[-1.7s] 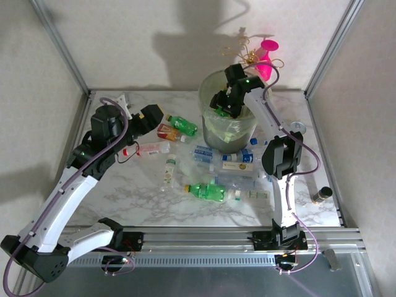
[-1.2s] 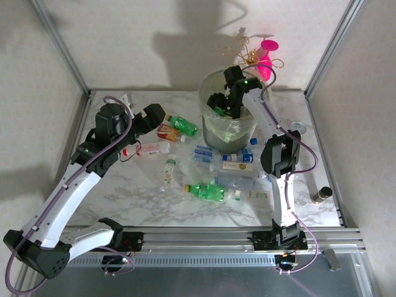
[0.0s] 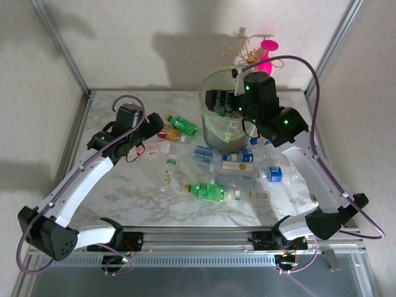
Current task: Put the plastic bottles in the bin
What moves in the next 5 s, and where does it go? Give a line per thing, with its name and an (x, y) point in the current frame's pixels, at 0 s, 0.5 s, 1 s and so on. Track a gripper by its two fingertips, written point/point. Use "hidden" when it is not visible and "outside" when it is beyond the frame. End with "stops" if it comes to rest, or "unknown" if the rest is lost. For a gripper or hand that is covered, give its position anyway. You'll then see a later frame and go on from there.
amber tea bottle with red label: (171, 134) (171, 134) (171, 134) (171, 134) (171, 134) (169, 134) (164, 134) (162, 129) (169, 119) (177, 109) (191, 94)
robot's left gripper: (139, 131)/(157, 121) (142, 137)/(155, 125) (158, 129)/(167, 116) (160, 133)/(168, 121) (160, 135)/(168, 123) (159, 136)/(165, 126) (154, 135)/(160, 127) (152, 127)/(157, 119) (154, 129)/(160, 122) (167, 101)/(172, 95) (185, 83)/(186, 80)
robot's right gripper: (210, 94)/(234, 93) (211, 106)/(233, 105) (222, 108)/(246, 108) (231, 107)/(256, 107) (232, 108)/(256, 108) (233, 107)/(258, 108) (233, 107)/(258, 108) (232, 107)/(257, 107) (226, 110)/(250, 109) (208, 99)/(229, 95) (209, 88)/(216, 91)

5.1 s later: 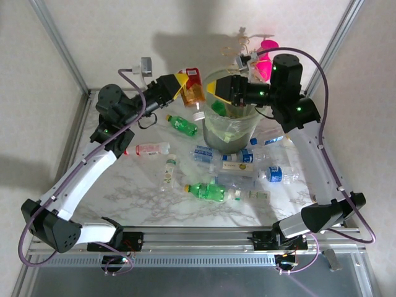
amber tea bottle with red label: (192, 92) (207, 94) (215, 90) (224, 88) (235, 95) (235, 105) (236, 109) stops
robot's left gripper: (186, 81)/(187, 78) (201, 82)/(202, 79) (203, 81)/(205, 78) (168, 75)/(182, 70) (157, 97)/(175, 93) (144, 106)/(162, 102) (139, 110)/(158, 104) (143, 110)/(162, 103) (158, 117)/(171, 101) (171, 127)/(182, 110) (177, 131)/(186, 118)
robot's right gripper: (208, 89)/(213, 94) (200, 92)/(203, 97) (200, 93)/(202, 95) (217, 84)/(226, 87) (228, 91)/(240, 95) (231, 101)/(243, 105) (230, 108)/(248, 113) (232, 86)/(255, 95) (247, 83)/(270, 92) (259, 98)/(282, 107) (258, 105)/(282, 114)

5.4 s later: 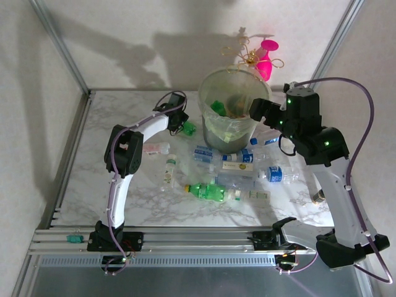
green bottle with yellow cap: (182, 124) (172, 106) (172, 87) (187, 81) (192, 80) (203, 84) (222, 82) (240, 80) (239, 91) (235, 105) (232, 112)
robot's left gripper: (177, 126)/(183, 119) (166, 104)/(173, 96) (164, 81)/(170, 74) (182, 74)/(187, 73) (194, 74)/(197, 74) (202, 81)/(206, 81) (198, 80)/(207, 81) (157, 76)/(172, 74) (157, 101)/(173, 99) (156, 110)/(172, 108) (154, 110)/(170, 107)
robot's right gripper: (256, 105)/(280, 113) (251, 88)/(274, 95) (224, 86)/(241, 86) (203, 95)/(212, 91) (198, 100)/(200, 97) (198, 103)/(198, 101) (204, 98)/(206, 98) (233, 84)/(244, 88) (227, 106)/(240, 108) (226, 116)/(239, 118) (223, 116)/(244, 119)

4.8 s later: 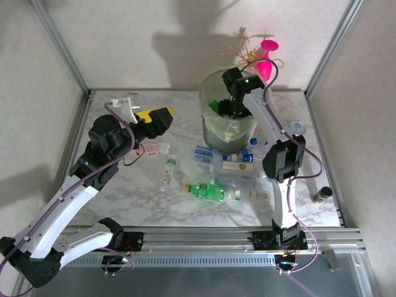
clear bottle with blue cap: (269, 137) (270, 137) (270, 137) (270, 137) (270, 137) (273, 134) (277, 129) (281, 124) (291, 102) (303, 75) (267, 64)
robot's left gripper: (155, 110)/(170, 108) (155, 107)/(171, 104) (147, 109)/(164, 102) (144, 116)/(162, 107) (134, 119)/(153, 112) (132, 121)/(151, 113) (131, 119)/(150, 110) (131, 111)/(151, 103) (140, 104)/(159, 97) (145, 104)/(163, 97) (141, 103)/(159, 96)
robot's right gripper: (223, 118)/(242, 121) (226, 101)/(249, 106) (262, 86)/(287, 96) (296, 109)/(310, 126) (276, 118)/(289, 134) (269, 128)/(280, 144) (271, 132)/(277, 141) (279, 124)/(284, 131) (302, 105)/(308, 114) (320, 67)/(327, 76) (267, 57)/(275, 62)

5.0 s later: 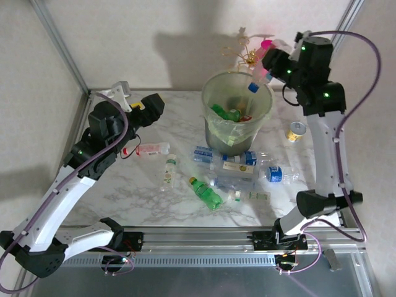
clear bottle with blue cap: (267, 64) (252, 84) (241, 99) (236, 106) (234, 108) (233, 110) (234, 112) (234, 113) hidden hidden (234, 115)
robot's left gripper: (142, 103)/(159, 96) (141, 104)/(159, 97) (143, 108)/(161, 101) (142, 107)/(161, 101) (143, 108)/(162, 102) (143, 109)/(162, 103) (142, 110)/(161, 104) (140, 110)/(159, 103) (140, 112)/(158, 104) (139, 115)/(157, 106) (147, 136)/(166, 129)
robot's right gripper: (268, 57)/(276, 62) (249, 74)/(257, 78) (238, 92)/(248, 96) (227, 97)/(238, 101) (226, 99)/(237, 104) (228, 108)/(238, 112) (221, 98)/(238, 105) (230, 96)/(237, 99) (229, 118)/(230, 118) (225, 108)/(230, 110) (233, 92)/(249, 96)

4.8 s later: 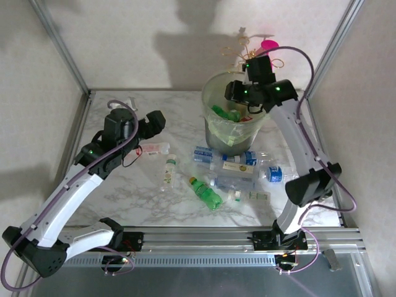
small clear bottle with white cap and green band: (169, 173) (169, 173) (169, 173) (169, 173) (169, 170) (174, 143) (185, 123) (193, 107) (190, 100) (193, 98) (197, 97)
robot's left gripper: (141, 122)/(160, 115) (153, 153)/(174, 150) (158, 167)/(179, 167) (161, 174)/(176, 175) (163, 172)/(175, 173) (168, 145)/(179, 145) (180, 115)/(190, 118) (189, 109)/(200, 113) (181, 100)/(194, 103) (184, 103)/(197, 108) (176, 98)/(199, 107)
robot's right gripper: (229, 94)/(239, 96) (236, 105)/(252, 109) (240, 107)/(257, 112) (241, 107)/(258, 111) (244, 105)/(261, 110) (238, 100)/(254, 103) (213, 90)/(224, 87) (189, 85)/(200, 85) (183, 91)/(196, 92) (184, 100)/(191, 100) (207, 83)/(217, 84)

